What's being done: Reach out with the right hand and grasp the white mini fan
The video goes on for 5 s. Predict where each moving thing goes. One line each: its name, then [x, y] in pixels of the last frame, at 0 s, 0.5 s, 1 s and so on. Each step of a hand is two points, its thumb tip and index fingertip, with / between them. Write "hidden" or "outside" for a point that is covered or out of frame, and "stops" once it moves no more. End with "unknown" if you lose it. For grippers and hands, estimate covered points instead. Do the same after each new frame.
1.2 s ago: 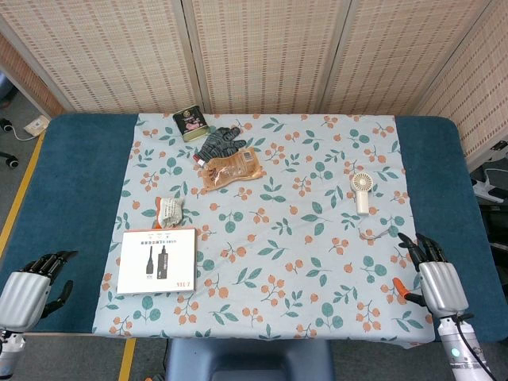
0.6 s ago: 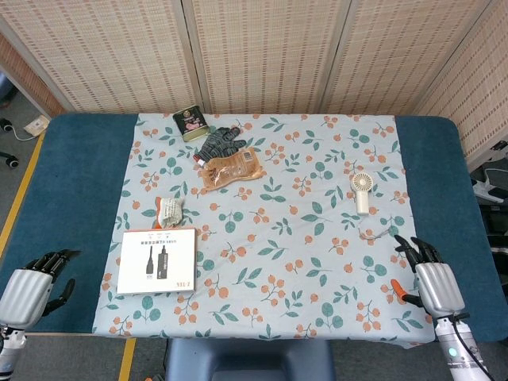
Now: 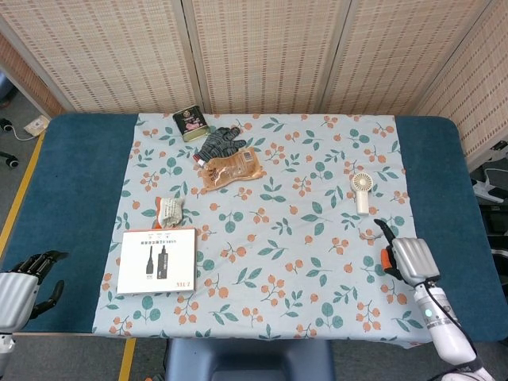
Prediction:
right robot hand: [383, 250]/[375, 220] [377, 227]/[371, 201] [361, 221]/[356, 197] [364, 214]/[360, 190] [365, 211]/[362, 188] [362, 214]/[360, 191] [362, 215]/[359, 192] [363, 213]/[361, 191] [364, 214]/[362, 191] [366, 213]/[364, 191] [368, 215]/[366, 191]

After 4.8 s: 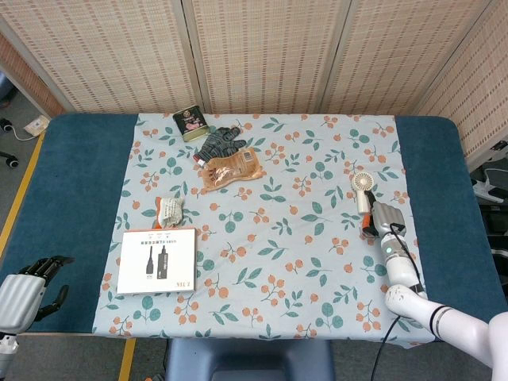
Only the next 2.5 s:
right robot hand: [367, 214]/[366, 191] [368, 215]/[367, 191] [369, 216]/[367, 191] [371, 216]/[371, 192] [373, 210]/[370, 189] [383, 226]/[377, 198]

